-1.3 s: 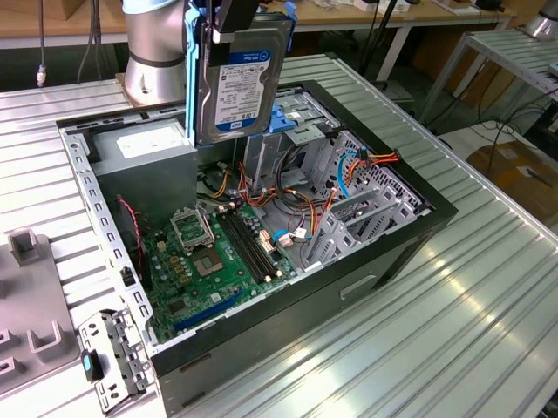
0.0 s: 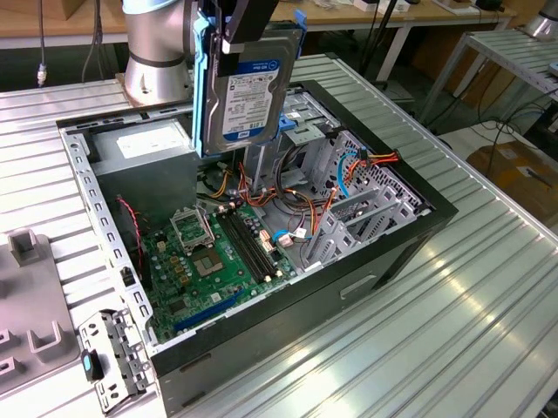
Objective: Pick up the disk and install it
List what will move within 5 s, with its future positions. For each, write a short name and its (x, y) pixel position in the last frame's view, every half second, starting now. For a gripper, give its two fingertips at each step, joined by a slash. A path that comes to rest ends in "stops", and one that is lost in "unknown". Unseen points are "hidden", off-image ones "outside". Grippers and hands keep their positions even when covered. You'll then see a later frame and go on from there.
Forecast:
hard disk in blue caddy: (247, 87) (248, 89) (250, 91) (252, 93) (253, 95) (254, 95) (254, 96) (260, 102) (269, 110) (282, 115) (295, 120)
gripper: (217, 60)/(229, 74) (219, 63)/(231, 78) (221, 65)/(234, 80) (223, 68)/(236, 83) (224, 68)/(236, 84) (224, 68)/(236, 84) (224, 68)/(236, 84) (229, 75)/(242, 90) (237, 83)/(251, 100) (247, 94)/(261, 112) (259, 100)/(274, 118)

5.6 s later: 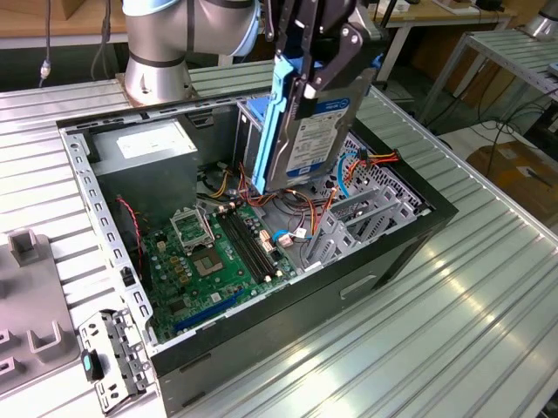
hard disk in blue caddy: (311, 125) (319, 126) (326, 131) (332, 138) (339, 141) (340, 141) (342, 141) (344, 142) (346, 144) (357, 145) (371, 146)
gripper: (284, 98)/(299, 115) (299, 98)/(315, 114) (304, 102)/(320, 119) (312, 111)/(329, 128) (320, 112)/(336, 130) (321, 112)/(338, 129) (321, 112)/(338, 129) (321, 112)/(338, 129) (327, 115)/(344, 132) (345, 118)/(361, 135) (360, 120)/(377, 135)

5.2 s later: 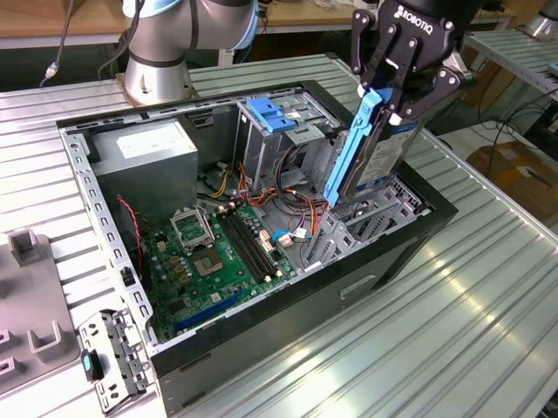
hard disk in blue caddy: (376, 146) (380, 151) (381, 155) (380, 159) (379, 160) (378, 162) stops
gripper: (367, 120)/(383, 135) (371, 125)/(388, 140) (371, 130)/(388, 145) (373, 133)/(389, 148) (372, 135)/(388, 150) (371, 138)/(387, 152) (369, 140)/(385, 155) stops

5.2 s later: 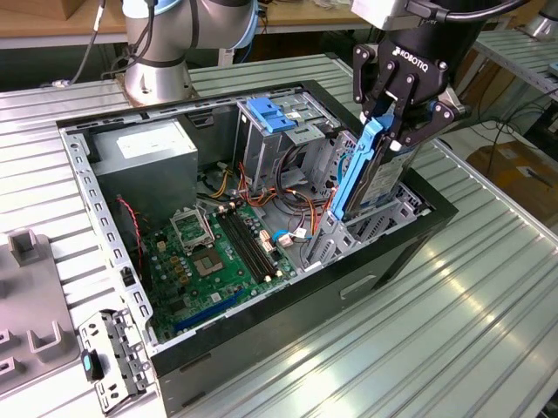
hard disk in blue caddy: (377, 166) (361, 202) (354, 217) (350, 223) stops
gripper: (368, 143)/(384, 158) (368, 143)/(384, 158) (362, 145)/(385, 167) (359, 151)/(381, 172) (359, 161)/(374, 176) (362, 174)/(364, 176) (360, 180)/(360, 180) (358, 184)/(358, 185) stops

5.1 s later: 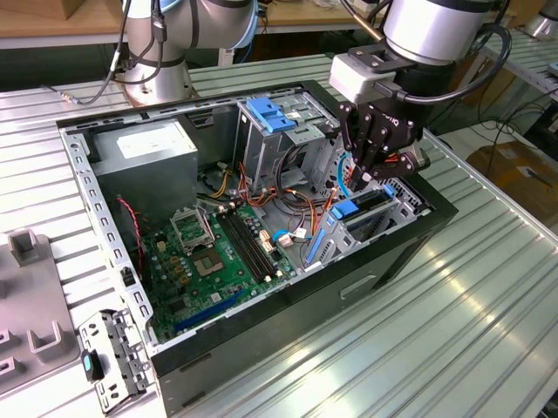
gripper: (359, 185)/(359, 185) (359, 185)/(359, 185) (365, 182)/(365, 182) (371, 181)/(371, 181) (371, 181)/(371, 181) (371, 181)/(371, 181) (378, 178)/(378, 178) (385, 175)/(386, 175) (391, 167)/(391, 167) (396, 160)/(396, 160) (396, 155)/(397, 156)

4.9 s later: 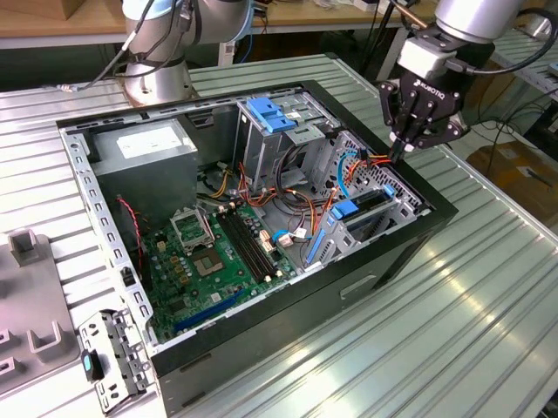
gripper: (396, 155)/(396, 156) (392, 153)/(401, 158) (392, 153)/(401, 158) (400, 150)/(409, 154) (402, 148)/(411, 152) (399, 147)/(413, 153) (397, 149)/(411, 154) (393, 151)/(407, 155) stops

